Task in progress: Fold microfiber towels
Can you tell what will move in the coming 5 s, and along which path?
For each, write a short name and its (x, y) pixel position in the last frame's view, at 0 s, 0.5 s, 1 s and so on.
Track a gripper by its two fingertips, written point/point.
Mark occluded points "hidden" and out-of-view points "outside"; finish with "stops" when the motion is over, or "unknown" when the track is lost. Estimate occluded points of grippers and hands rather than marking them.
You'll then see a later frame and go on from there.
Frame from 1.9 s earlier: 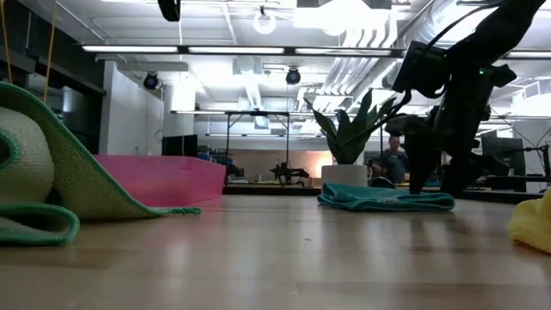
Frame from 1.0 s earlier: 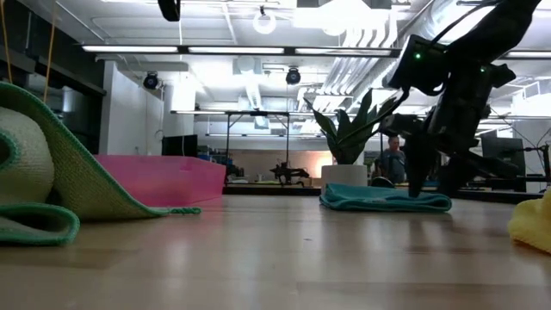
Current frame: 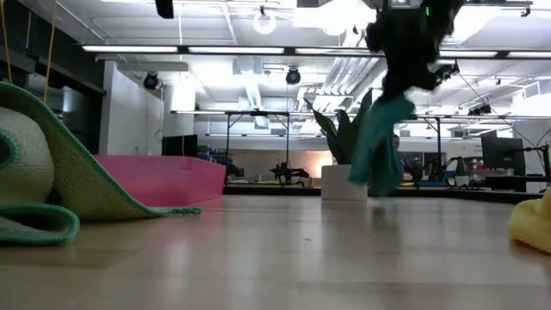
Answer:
teal microfiber towel: (380, 146) (349, 129) (319, 113) (294, 96) (287, 84) (274, 85) (253, 87) (205, 83) (178, 100) (170, 136) (162, 162)
robot's left gripper: outside (251, 0)/outside (289, 36)/outside (291, 54)/(262, 9) (282, 41)/outside (260, 51)/(243, 26) (234, 66)/(234, 65) (190, 52)/(190, 52) (179, 74)/(179, 74) (189, 96)/(189, 96) (170, 141)/(170, 141)
robot's right gripper: (382, 103)/(382, 103) (354, 48)/(354, 48) (337, 50)/(337, 50) (308, 24)/(308, 24) (303, 23)/(303, 23) (298, 23)/(298, 23) (297, 38)/(296, 39) (330, 53)/(325, 62) (331, 44)/(329, 54) (336, 45)/(333, 55) (335, 46)/(333, 55)

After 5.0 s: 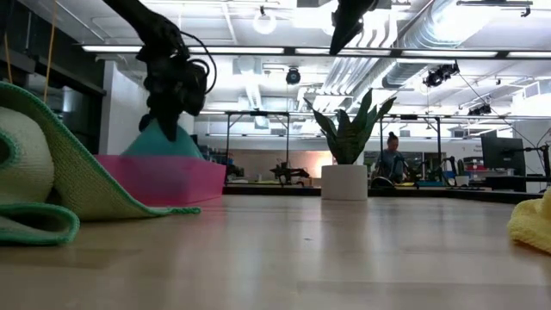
teal microfiber towel: (162, 162) (160, 170) (160, 171) (160, 177) (160, 181) stops
robot's left gripper: (170, 141)/(170, 141) (162, 154)/(162, 154) (160, 156)/(163, 156) (176, 135)/(183, 131) (186, 154)/(186, 154) (185, 174)/(185, 174) (198, 180)/(198, 180) (177, 158)/(177, 158) (163, 173)/(163, 173) (215, 35)/(215, 35) outside
robot's right gripper: (335, 46)/(333, 55) (332, 45)/(331, 55) (328, 43)/(328, 54) (325, 42)/(324, 52) (324, 42)/(324, 52) (322, 41)/(322, 51) (320, 40)/(320, 51) (315, 38)/(316, 49) (312, 36)/(312, 47) (368, 13)/(365, 27) outside/(359, 13)

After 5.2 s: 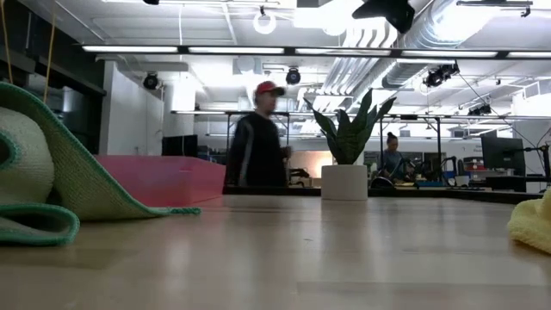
yellow microfiber towel: (536, 223) (536, 223) (536, 223) (536, 223) (536, 223) (535, 223) (535, 223) (534, 222) (495, 194) (418, 148) (366, 131)
robot's left gripper: outside outside outside outside outside outside outside outside outside outside (299, 14)/(305, 2)
robot's right gripper: outside/(352, 16) outside/(356, 1) outside outside outside outside outside outside outside outside (375, 5)/(375, 5)

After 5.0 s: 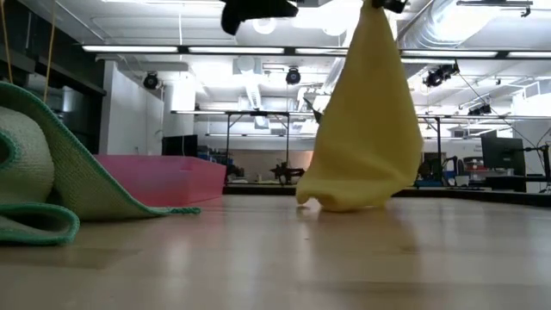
yellow microfiber towel: (366, 131) (357, 135) (383, 150) (384, 152) (384, 152) (384, 152) (378, 152) (369, 151) (356, 134) (340, 106) (325, 77)
robot's left gripper: (299, 14)/(305, 2) (270, 35)/(274, 28) (272, 82)/(274, 73) (284, 168)/(285, 168) (300, 177)/(300, 182) (307, 179)/(308, 187) (305, 170)/(306, 180) (302, 161)/(302, 162) (275, 95)/(275, 96) (262, 8)/(262, 8) outside
robot's right gripper: (375, 5)/(375, 5) outside (392, 54)/(392, 54) (391, 51)/(391, 51) (389, 53)/(389, 53) (388, 53)/(388, 53) (387, 52)/(387, 52) (386, 53)/(386, 53) (382, 25)/(382, 25) (381, 3)/(381, 3) outside

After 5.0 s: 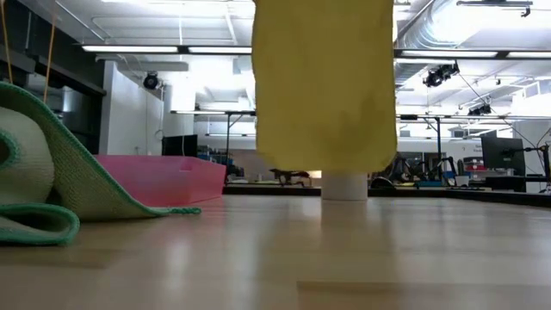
yellow microfiber towel: (325, 77) (325, 106) (343, 135) (361, 164) (379, 194) (359, 192) (357, 190) (363, 194) (369, 199) (375, 204) (388, 203)
robot's left gripper: outside (230, 28)/(230, 28) (171, 22)/(171, 22) (212, 95)/(212, 95) (201, 176)/(201, 176) (225, 149)/(225, 149) (237, 148)/(238, 148) (241, 148)/(242, 147) (234, 141)/(237, 138) (245, 134)/(245, 126) (235, 150)/(235, 150)
robot's right gripper: outside (438, 23)/(438, 23) outside (515, 89)/(515, 89) (502, 147)/(502, 147) (484, 173)/(484, 173) (487, 174)/(487, 174) (492, 174)/(493, 175) (501, 139)/(516, 143) (516, 143)/(518, 151) (493, 222)/(493, 222)

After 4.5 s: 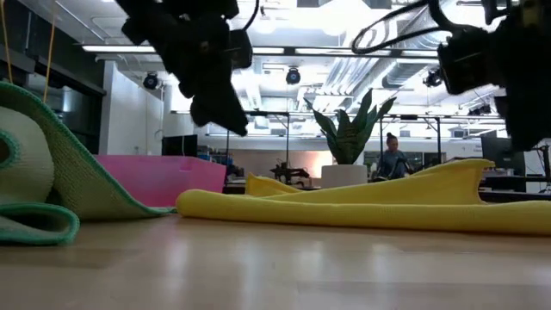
yellow microfiber towel: (375, 204) (388, 203) (401, 203) (411, 202) (407, 202) (405, 202) (408, 203) (410, 203) stops
robot's left gripper: (245, 134)/(245, 126) (235, 150)/(235, 150) (247, 147)/(247, 147) (280, 154)/(280, 154) (291, 194)/(291, 194) (265, 202)/(265, 202) (281, 149)/(281, 149) (336, 195)/(336, 195) (338, 220)/(338, 220) stops
robot's right gripper: (516, 143)/(518, 151) (493, 222)/(493, 222) (504, 203)/(504, 203) (502, 166)/(502, 166) (519, 204)/(519, 204) (547, 224)/(547, 224) (486, 169)/(486, 169) (455, 177)/(455, 177) (443, 181)/(443, 181) (470, 185)/(470, 185) (437, 190)/(437, 190)

